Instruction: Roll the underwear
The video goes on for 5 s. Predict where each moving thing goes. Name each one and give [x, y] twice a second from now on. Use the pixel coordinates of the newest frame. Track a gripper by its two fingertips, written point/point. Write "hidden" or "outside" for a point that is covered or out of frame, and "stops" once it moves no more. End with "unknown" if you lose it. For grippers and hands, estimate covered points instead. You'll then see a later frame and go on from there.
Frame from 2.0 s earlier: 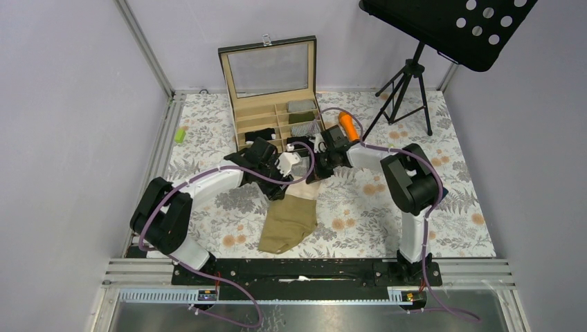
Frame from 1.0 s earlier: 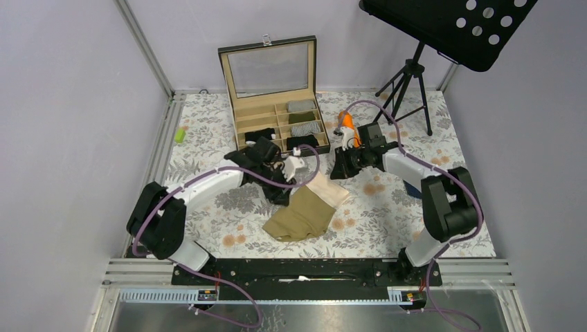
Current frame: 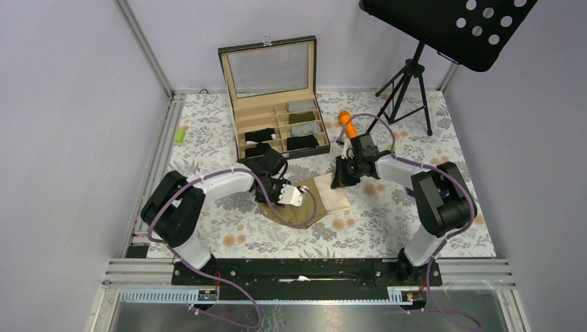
robot's left gripper: [272, 193]/[269, 201] [282, 175]/[280, 189] [271, 191]/[275, 204] [271, 193]/[274, 199] [266, 195]/[267, 201] [269, 177]/[269, 187] [272, 167]/[276, 181] [272, 177]/[279, 188] [269, 178]/[276, 189] [267, 181]/[274, 192] [283, 207]/[283, 220]
robot's right gripper: [332, 186]/[332, 186] [335, 187]/[337, 186] [344, 182]/[346, 180] [328, 173]/[330, 173] [330, 173]/[331, 173] [339, 183]/[339, 183] [342, 179]/[347, 174] [343, 228]/[341, 218] [343, 225]/[341, 216] [338, 213]/[338, 213] [337, 224]/[337, 224]

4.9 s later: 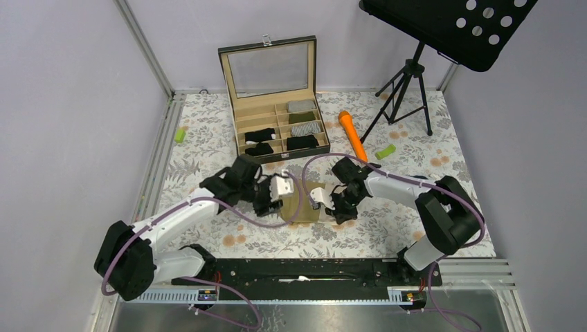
robot's left gripper: [278, 196]/[280, 210] [291, 217]/[289, 227] [296, 219]/[294, 226] [295, 213]/[295, 213] [298, 200]/[298, 200] [301, 190]/[301, 190] [302, 181]/[302, 182] [302, 167]/[304, 175] [292, 169]/[297, 177] [283, 178]/[287, 185] [281, 178]/[282, 182]
robot's right gripper: [338, 223]/[338, 223] [338, 224]/[338, 224] [338, 223]/[338, 223] [338, 220]/[338, 220] [338, 213]/[338, 213] [341, 197]/[341, 197] [342, 188]/[342, 188] [342, 179]/[345, 177] [342, 179]/[347, 173] [340, 186]/[342, 183] [336, 214]/[338, 213]

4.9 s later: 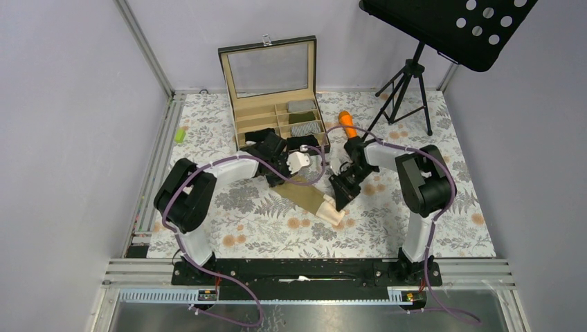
olive underwear with cream waistband: [308, 199] [308, 199] [308, 199] [318, 198] [322, 197] stops
robot's left gripper: [281, 179]/[282, 182] [280, 166]/[284, 173] [279, 170]/[284, 176] [302, 166]/[306, 173] [314, 147]/[318, 159] [268, 156]/[282, 169] [261, 162]/[274, 174] [278, 184]/[282, 203] [313, 216]/[311, 234] [324, 220]/[324, 235] [327, 224]/[327, 225]
robot's right gripper: [337, 210]/[338, 209] [344, 202]/[349, 200] [352, 192]/[357, 188] [357, 192]/[362, 187] [358, 215]/[361, 199] [338, 234]/[330, 219] [335, 232]/[330, 225] [331, 226]/[331, 226] stops

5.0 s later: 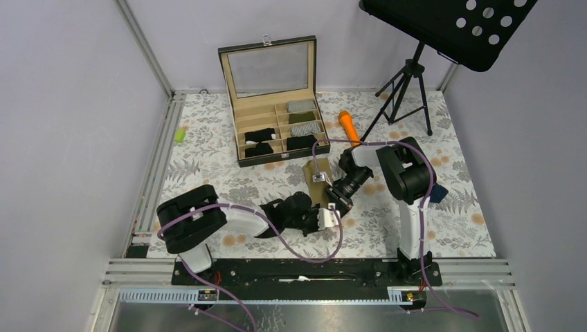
robot's left gripper: [327, 224]/[327, 225] [321, 213]/[321, 214] [317, 206]/[317, 206] [317, 206]/[317, 206] [316, 206]/[316, 206] [282, 178]/[289, 186] [305, 205]/[306, 219] [320, 212]/[321, 224] [322, 218]/[322, 220] [326, 219]/[326, 220] [326, 222]/[326, 223]
robot's right gripper: [332, 224]/[332, 223] [343, 202]/[345, 195] [331, 215]/[331, 205] [324, 219]/[322, 208] [321, 209]/[320, 208] [322, 224]/[321, 223] [325, 219]/[325, 219] [326, 219]/[326, 219] [326, 220]/[326, 219] [328, 207]/[328, 205] [328, 199]/[329, 198]

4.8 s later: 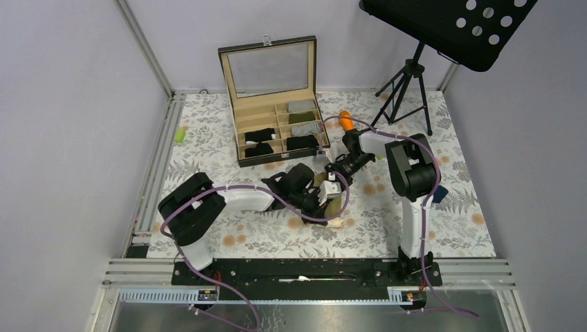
robot's left gripper: [327, 223]/[327, 224] [325, 217]/[325, 218] [326, 219]/[327, 219] [327, 217]/[328, 218] [327, 217]/[328, 217] [326, 216]/[327, 217] [288, 177]/[293, 183] [307, 197]/[308, 209] [321, 213]/[321, 224] [325, 218]/[325, 220] [326, 221]/[326, 223]
robot's right gripper: [329, 200]/[330, 199] [327, 191]/[328, 190] [357, 164]/[363, 155] [341, 225]/[343, 211] [332, 224]/[330, 210] [329, 222]/[328, 217] [327, 223]/[326, 222] [326, 220]/[326, 219] [326, 220]/[327, 220] [327, 220]/[327, 220] [334, 186]/[335, 182]

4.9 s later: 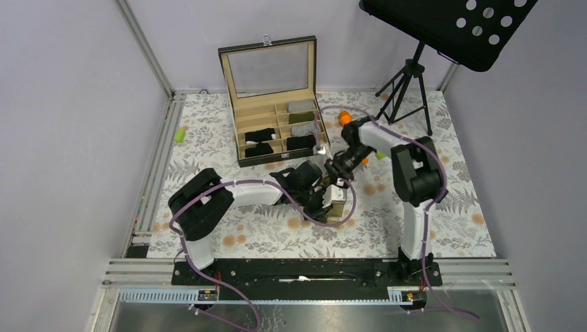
robot's left gripper: [327, 220]/[327, 222] [330, 219]/[330, 220] [329, 216]/[329, 216] [329, 216]/[329, 216] [328, 215]/[329, 215] [327, 213]/[328, 214] [296, 186]/[300, 191] [300, 198]/[302, 211] [326, 215]/[326, 226] [327, 220]/[327, 222] [331, 220]/[331, 222]
robot's right gripper: [331, 199]/[332, 195] [362, 184]/[370, 172] [350, 224]/[351, 212] [332, 228]/[330, 215] [331, 227]/[329, 217] [329, 219]/[329, 216] [326, 226]/[326, 226] [330, 218]/[330, 218] [330, 218]/[330, 218] [329, 206]/[330, 204] [374, 132]/[385, 122]

